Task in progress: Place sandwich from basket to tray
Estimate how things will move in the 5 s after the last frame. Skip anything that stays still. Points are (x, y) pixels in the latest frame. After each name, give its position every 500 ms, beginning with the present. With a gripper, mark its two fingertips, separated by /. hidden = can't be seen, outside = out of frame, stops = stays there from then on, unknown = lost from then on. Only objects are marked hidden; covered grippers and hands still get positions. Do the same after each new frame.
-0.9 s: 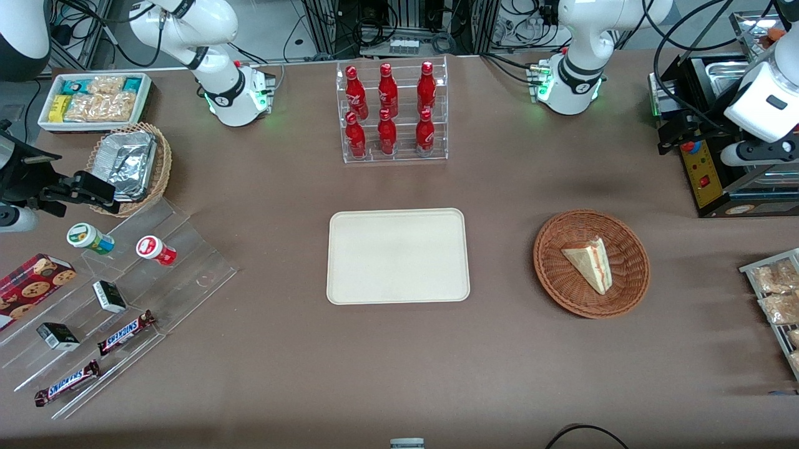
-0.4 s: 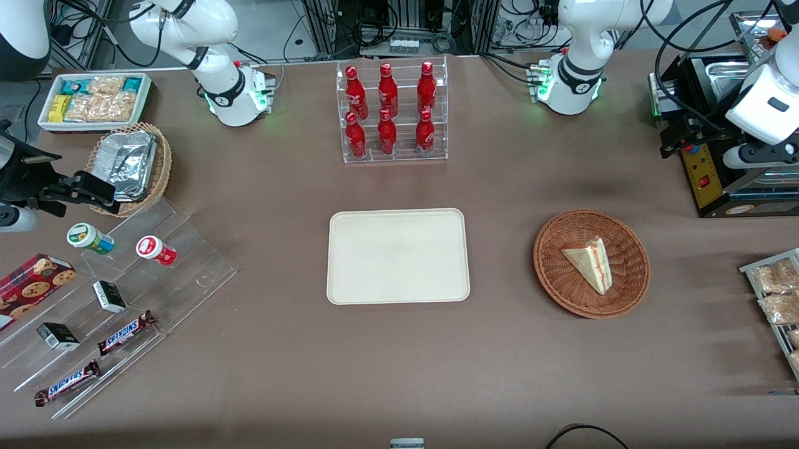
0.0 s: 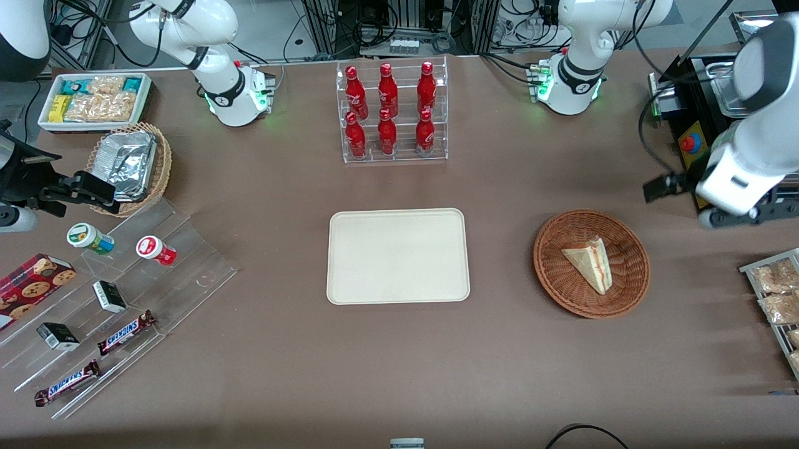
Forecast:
triangular sandwich: (591, 263) (591, 263) (591, 263) (591, 263) (591, 263) (593, 263) (554, 262) (485, 261) (417, 260) (390, 262) (388, 263)
gripper: (649, 198)/(695, 190) (622, 236)/(654, 217) (608, 242)/(634, 221) (597, 250)/(621, 230) (581, 256)/(605, 238) (588, 257)/(598, 251) (583, 231)/(589, 228) (480, 223)/(486, 222) (403, 242)/(409, 241) (387, 244)/(392, 244) (392, 246)/(417, 242)

